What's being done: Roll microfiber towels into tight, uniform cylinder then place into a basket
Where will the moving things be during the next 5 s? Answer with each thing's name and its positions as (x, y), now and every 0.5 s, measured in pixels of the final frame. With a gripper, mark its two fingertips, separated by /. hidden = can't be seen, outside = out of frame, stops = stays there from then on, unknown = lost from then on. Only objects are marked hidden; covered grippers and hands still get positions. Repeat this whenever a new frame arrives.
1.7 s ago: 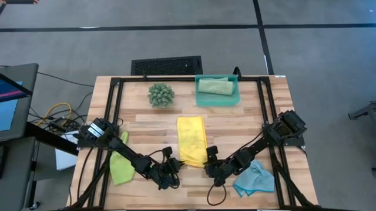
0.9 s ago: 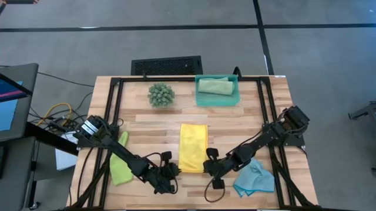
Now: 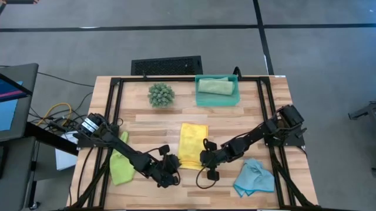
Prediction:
robot's left gripper: (180, 160)/(181, 164) (181, 162)/(182, 165) (180, 158)/(180, 158) (177, 158)/(177, 158) (183, 158)/(183, 158) (179, 155)/(179, 155) (180, 155)/(180, 155) (181, 155)/(181, 155) (181, 157)/(181, 157) (178, 161)/(178, 161) (178, 162)/(178, 162)
robot's right gripper: (203, 165)/(203, 164) (203, 165)/(203, 165) (203, 166)/(203, 165) (202, 165)/(203, 161) (201, 163)/(201, 160) (199, 155)/(200, 151) (199, 161)/(199, 157) (199, 158)/(199, 158) (199, 159)/(199, 159) (198, 155)/(198, 154) (193, 169)/(193, 162)

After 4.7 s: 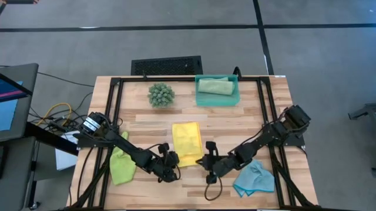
yellow microfiber towel: (187, 144) (187, 144) (187, 144) (186, 147) (186, 148) (186, 148) (185, 149) (184, 152) (183, 155) stops
robot's left gripper: (178, 161)/(178, 161) (178, 161)/(178, 161) (179, 161)/(179, 161) (185, 161)/(185, 161) (184, 164)/(184, 164) (183, 164)/(183, 164) (183, 163)/(183, 163) (184, 164)/(184, 164) (180, 172)/(180, 172) (178, 172)/(178, 172) (181, 168)/(181, 168)
robot's right gripper: (196, 163)/(196, 161) (191, 168)/(190, 160) (190, 163)/(190, 160) (191, 166)/(191, 164) (192, 167)/(191, 165) (192, 172)/(190, 165) (191, 168)/(190, 166) (190, 175)/(190, 174) (188, 168)/(187, 167) stops

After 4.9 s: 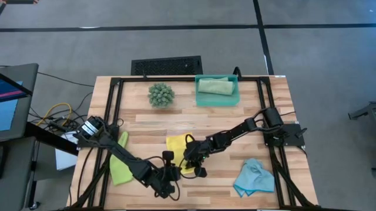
yellow microfiber towel: (182, 155) (182, 155) (182, 155) (181, 155) (180, 156) (180, 156) (180, 157) (179, 158) (181, 162) (183, 162) (187, 159)
robot's left gripper: (181, 169)/(181, 169) (183, 165)/(184, 169) (178, 165)/(179, 172) (176, 170)/(176, 172) (173, 176)/(173, 176) (173, 175)/(173, 175) (173, 175)/(173, 175) (171, 178)/(171, 178) (172, 182)/(172, 182) (171, 173)/(171, 173) (172, 164)/(173, 166)
robot's right gripper: (186, 168)/(186, 168) (186, 169)/(186, 167) (186, 169)/(186, 168) (185, 169)/(184, 165) (187, 166)/(186, 163) (190, 173)/(188, 168) (195, 179)/(193, 172) (194, 176)/(194, 176) (193, 183)/(193, 183) (193, 175)/(193, 174) (197, 174)/(197, 174)

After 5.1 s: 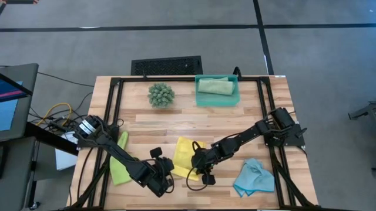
yellow microfiber towel: (187, 159) (188, 159) (188, 159) (187, 159) (187, 158) (185, 158) (183, 158) (181, 159) (180, 161) stops
robot's left gripper: (172, 162)/(173, 164) (174, 164)/(174, 166) (171, 163)/(171, 164) (179, 165)/(179, 165) (177, 166)/(177, 166) (177, 166)/(177, 166) (176, 166)/(176, 166) (176, 171)/(176, 171) (180, 178)/(179, 182) (177, 174)/(176, 183) (176, 179)/(176, 183)
robot's right gripper: (197, 174)/(197, 173) (199, 174)/(199, 173) (200, 174)/(199, 172) (199, 174)/(198, 169) (198, 168)/(197, 163) (188, 179)/(186, 170) (186, 178)/(184, 172) (184, 176)/(184, 175) (181, 177)/(181, 176) (182, 176)/(181, 175) (183, 176)/(182, 172)

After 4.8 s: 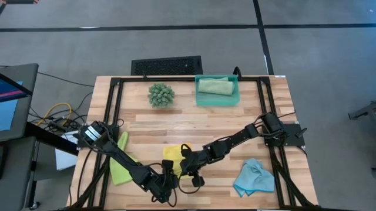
yellow microfiber towel: (178, 162) (178, 164) (177, 163) (176, 163) (175, 164) (172, 165) (170, 163) (176, 166) (181, 169) stops
robot's left gripper: (176, 177)/(176, 184) (175, 181)/(175, 181) (174, 179)/(174, 179) (173, 178)/(173, 178) (172, 178)/(172, 178) (171, 178)/(171, 181) (170, 176)/(170, 183) (167, 180)/(167, 180) (168, 174)/(168, 176) (179, 183)/(179, 183) (175, 181)/(175, 181)
robot's right gripper: (182, 176)/(182, 174) (185, 166)/(184, 161) (187, 181)/(186, 175) (189, 179)/(186, 170) (189, 177)/(187, 173) (185, 175)/(184, 174) (184, 169)/(184, 168) (192, 182)/(191, 182) (192, 178)/(192, 178) (196, 176)/(196, 176) (196, 176)/(196, 176)

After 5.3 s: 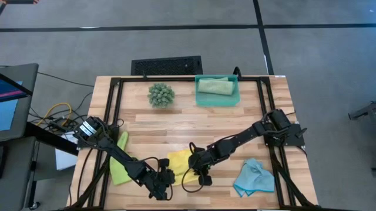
robot's left gripper: (174, 181)/(174, 181) (173, 181)/(173, 181) (173, 181)/(173, 181) (173, 181)/(173, 181) (173, 181)/(173, 181) (173, 182)/(173, 182) (179, 175)/(179, 175) (177, 174)/(177, 174) stops
robot's right gripper: (195, 174)/(194, 171) (196, 172)/(195, 169) (199, 169)/(199, 166) (200, 163)/(200, 161) (193, 178)/(193, 176) (195, 171)/(195, 169) (196, 171)/(196, 169) (197, 168)/(197, 166) (192, 173)/(192, 170) (188, 181)/(183, 173) (185, 176)/(182, 170)

